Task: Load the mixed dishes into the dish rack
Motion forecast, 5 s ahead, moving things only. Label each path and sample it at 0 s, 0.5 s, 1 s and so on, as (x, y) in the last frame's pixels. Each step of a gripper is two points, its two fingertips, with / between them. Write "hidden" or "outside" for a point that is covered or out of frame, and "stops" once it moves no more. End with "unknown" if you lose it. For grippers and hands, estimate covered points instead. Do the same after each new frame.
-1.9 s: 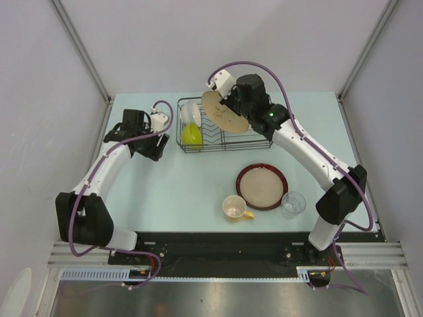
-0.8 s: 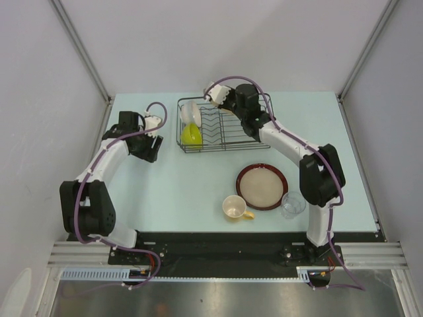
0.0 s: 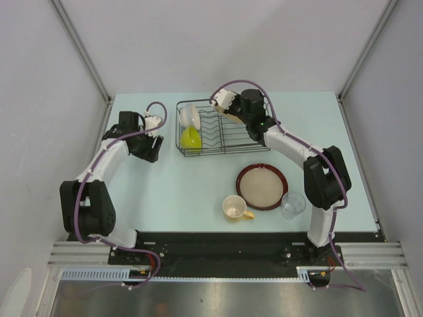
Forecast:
tan patterned plate: (234, 114) (233, 116) (230, 119) (217, 119) (213, 119) (213, 117) (212, 115) stops
robot's left gripper: (143, 153)/(157, 158) (144, 153)/(158, 159) (144, 153)/(158, 159) (144, 154)/(158, 159) (145, 153)/(158, 159) (145, 154)/(158, 160) (145, 155)/(158, 160) (145, 155)/(158, 161) (142, 150)/(156, 157) (165, 149)/(175, 161) (193, 169)/(199, 181)
robot's right gripper: (235, 97)/(235, 97) (237, 99)/(237, 99) (230, 102)/(230, 102) (218, 108)/(218, 108) (208, 114)/(211, 105) (206, 107)/(214, 91) (209, 94)/(220, 80) (222, 83)/(238, 70) (300, 97)/(324, 101) (290, 158)/(308, 169) (284, 174)/(300, 185)

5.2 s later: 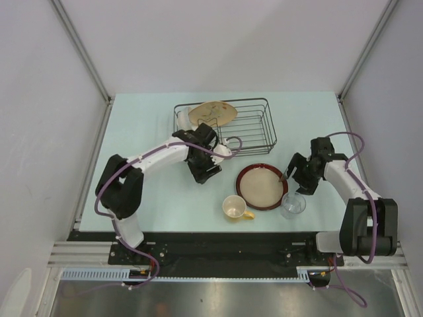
red-rimmed plate: (262, 187) (258, 185) (254, 184) (249, 180) (243, 177) (237, 173) (240, 174) (243, 164) (237, 132) (234, 117) (235, 112)
wire dish rack: (225, 129) (225, 129) (225, 129) (225, 129) (225, 128) (224, 123) stops
robot's left gripper: (198, 171)/(204, 183) (211, 168)/(216, 180) (215, 170)/(219, 183) (215, 169)/(219, 181) (210, 170)/(214, 183) (206, 172)/(209, 186) (209, 143)/(217, 154) (177, 122)/(189, 130) (172, 140)/(184, 145) (173, 143)/(184, 147) (172, 146)/(183, 148)
robot's right gripper: (280, 180)/(295, 191) (273, 186)/(285, 194) (276, 190)/(277, 191) (268, 184)/(271, 186) (260, 181)/(263, 184) (253, 180)/(253, 180) (260, 176)/(260, 176) (266, 170)/(266, 170) (254, 130)/(254, 130) (257, 117)/(257, 117) (256, 107)/(256, 107)

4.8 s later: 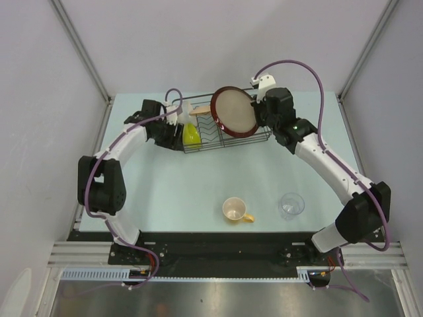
tan patterned plate: (213, 110) (213, 110) (213, 110) (213, 110) (213, 110) (219, 118) stops
red-rimmed plate: (235, 112) (234, 113) (235, 114) (235, 115) (236, 113) (237, 112) (233, 121) (224, 139) (229, 131) (233, 123) (231, 121)
wire dish rack: (223, 121) (223, 121) (223, 121) (223, 121) (223, 121) (225, 132) (225, 134) stops
white bowl: (186, 114) (186, 114) (186, 114) (186, 114) (186, 114) (193, 116) (193, 118) stops
robot's left gripper: (172, 146)/(183, 149) (175, 145)/(185, 146) (171, 143)/(181, 144) (167, 138)/(177, 138) (171, 141)/(182, 143) (176, 141)/(177, 141) (175, 142)/(176, 142) stops
robot's right gripper: (257, 110)/(257, 110) (256, 110)/(256, 110) (256, 110)/(256, 110) (256, 112)/(256, 112) (257, 110)/(257, 110) (260, 105)/(260, 105) (256, 110)/(256, 110) (240, 125)/(240, 125) (238, 116)/(238, 116) (248, 107)/(248, 107) (243, 106)/(243, 106)

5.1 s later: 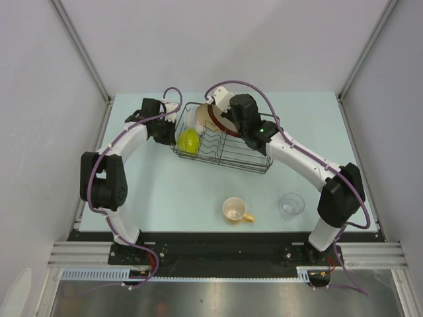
red-rimmed plate: (231, 121) (231, 123) (231, 125) (230, 125) (229, 126) (227, 130) (222, 131) (219, 130) (220, 129) (218, 129) (213, 131)
wire dish rack: (225, 137) (226, 139) (226, 141) (226, 141) (226, 141) (226, 141) (226, 141) (226, 141) (226, 141) (223, 143) (216, 146)
lime green bowl: (188, 141) (189, 142) (189, 142) (189, 142) (189, 142) (189, 142) (189, 143) (189, 143) (189, 143) (186, 144) (180, 147)
robot's left gripper: (174, 144)/(175, 144) (174, 144)/(175, 144) (174, 144)/(175, 144) (174, 144)/(175, 144) (174, 144)/(175, 144) (174, 144)/(175, 144) (174, 144)/(175, 144) (174, 144)/(175, 144) (174, 144)/(175, 144) (173, 144)/(174, 144) (155, 144)/(159, 145)
robot's right gripper: (243, 106)/(243, 106) (241, 107)/(241, 107) (241, 112)/(241, 112) (241, 110)/(241, 110) (241, 111)/(241, 111) (238, 116)/(238, 116) (230, 121)/(230, 121) (226, 122)/(227, 122) (222, 120)/(234, 108) (231, 119)/(249, 108) (262, 141)/(283, 136)

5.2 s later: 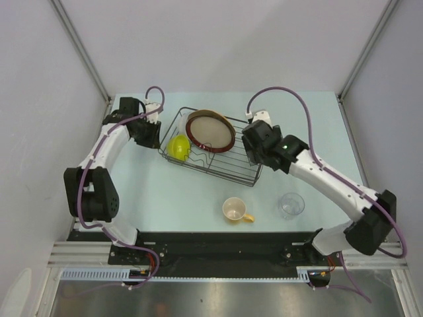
tan patterned plate: (211, 126) (211, 126) (211, 126) (206, 127) (204, 131) stops
red-rimmed plate: (211, 131) (211, 131) (210, 131) (205, 132) (204, 136) stops
yellow mug: (236, 210) (236, 210) (236, 210) (236, 210) (236, 210) (236, 210) (236, 210) (236, 210) (236, 210) (238, 199) (243, 145)
lime green bowl: (178, 147) (178, 147) (178, 147) (174, 150) (174, 157) stops
white bowl: (187, 125) (187, 125) (186, 125) (181, 128) (178, 133) stops
robot's left gripper: (154, 145)/(159, 147) (155, 148)/(160, 149) (157, 148)/(161, 149) (159, 154)/(163, 155) (159, 162)/(163, 163) (154, 160)/(165, 164) (140, 138)/(153, 144) (138, 138)/(151, 143) (140, 138)/(153, 143) (139, 132)/(152, 137) (160, 119)/(174, 126)
robot's right gripper: (256, 155)/(275, 150) (268, 154)/(276, 153) (269, 154)/(276, 154) (267, 143)/(273, 143) (267, 135)/(275, 136) (266, 128)/(280, 128) (232, 181)/(244, 173) (230, 216)/(239, 205) (226, 222)/(233, 212) (231, 212)/(232, 211) (234, 139)/(235, 138)

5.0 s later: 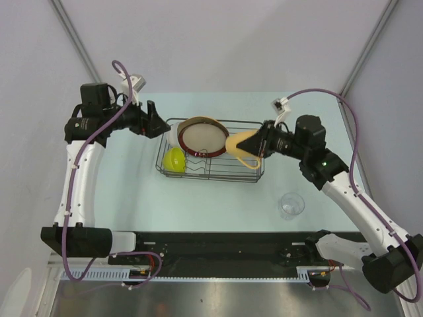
yellow mug: (245, 146) (228, 133) (218, 128) (212, 129) (213, 129) (214, 129) (227, 136) (242, 144) (243, 147) stops
robot's left gripper: (154, 120)/(170, 127) (190, 121)/(193, 122) (206, 131)/(206, 132) (207, 130)/(209, 130) (209, 129)/(213, 130) (210, 127)/(216, 131) (221, 126)/(232, 135) (238, 134)/(248, 149) (238, 142)/(246, 157) (238, 138)/(247, 155) (238, 134)/(248, 152)
robot's right gripper: (237, 145)/(238, 145) (223, 124)/(222, 125) (216, 123)/(215, 124) (211, 122)/(210, 123) (210, 122)/(209, 123) (229, 112)/(224, 118) (283, 107)/(283, 114) (287, 121)/(291, 127) (288, 127)/(294, 133) (289, 129)/(294, 136) (288, 136)/(297, 144)

